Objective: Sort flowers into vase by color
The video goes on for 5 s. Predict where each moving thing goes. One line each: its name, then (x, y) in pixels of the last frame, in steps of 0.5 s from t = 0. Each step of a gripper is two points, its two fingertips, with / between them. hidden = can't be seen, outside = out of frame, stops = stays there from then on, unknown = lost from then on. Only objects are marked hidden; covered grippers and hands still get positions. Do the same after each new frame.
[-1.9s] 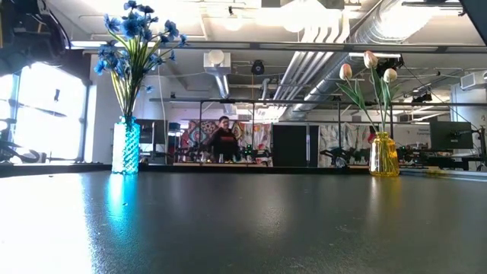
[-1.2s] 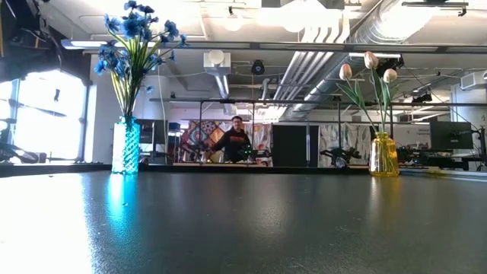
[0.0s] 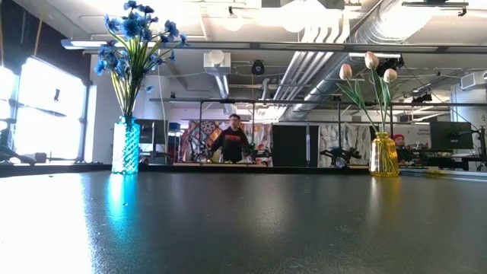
left gripper: outside outside outside outside outside (130, 38)/(130, 35) (123, 38)/(122, 34) (120, 47)/(120, 43) (118, 56)/(118, 52) (117, 62)/(116, 57) (117, 62)/(116, 57)
right gripper: outside outside outside outside outside (381, 23)/(382, 18) (384, 35)/(386, 31) (385, 39)/(386, 35) (385, 47)/(386, 42) (385, 65)/(386, 61) (383, 71)/(384, 66)

